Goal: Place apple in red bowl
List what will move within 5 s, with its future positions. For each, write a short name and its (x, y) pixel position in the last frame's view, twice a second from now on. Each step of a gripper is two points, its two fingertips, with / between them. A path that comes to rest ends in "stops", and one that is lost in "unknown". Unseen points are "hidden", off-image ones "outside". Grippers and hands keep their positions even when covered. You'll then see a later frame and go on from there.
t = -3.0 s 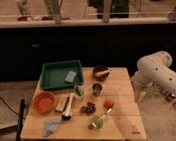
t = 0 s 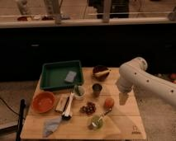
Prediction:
robot's right gripper: (122, 105)/(117, 86) (116, 107)/(111, 89) (113, 110)/(108, 92) (117, 110)/(108, 92) (119, 109)/(104, 95) (121, 108)/(104, 97) (122, 107)/(104, 99) (121, 107)/(103, 100) (120, 108)/(102, 102) (120, 109)/(102, 103) (120, 109)/(102, 104)

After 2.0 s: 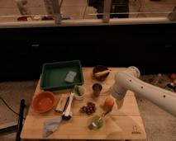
robot's right gripper: (119, 109)/(104, 95) (121, 108)/(104, 97) (122, 107)/(104, 99) (121, 107)/(103, 100) (120, 108)/(102, 102) (120, 109)/(102, 103) (120, 109)/(102, 104) (119, 110)/(101, 104) (118, 110)/(102, 105) (115, 110)/(105, 107) (112, 107)/(108, 106)

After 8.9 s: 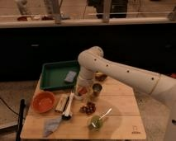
red-orange apple: (82, 90) (78, 90) (73, 90) (70, 92) (67, 93) (64, 95) (62, 97) (60, 99) (59, 99) (55, 98) (49, 98)
robot's right gripper: (84, 95)/(82, 95) (80, 95)/(78, 95) (74, 96)/(73, 96) (69, 97)/(68, 97) (66, 98)/(64, 98) (63, 100)/(61, 100) (62, 102)/(60, 102) (60, 104)/(59, 104) (59, 104)/(58, 105) (57, 103)/(56, 103) (50, 101)/(48, 101)

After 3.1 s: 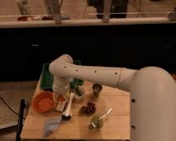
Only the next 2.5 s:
red-orange apple: (61, 97) (60, 100) (59, 99) (54, 98) (48, 98) (44, 97)
robot's right gripper: (61, 102)/(60, 102) (60, 105)/(59, 105) (59, 104)/(58, 104) (56, 102)/(55, 102) (48, 101)/(47, 102) (44, 102)/(43, 102)

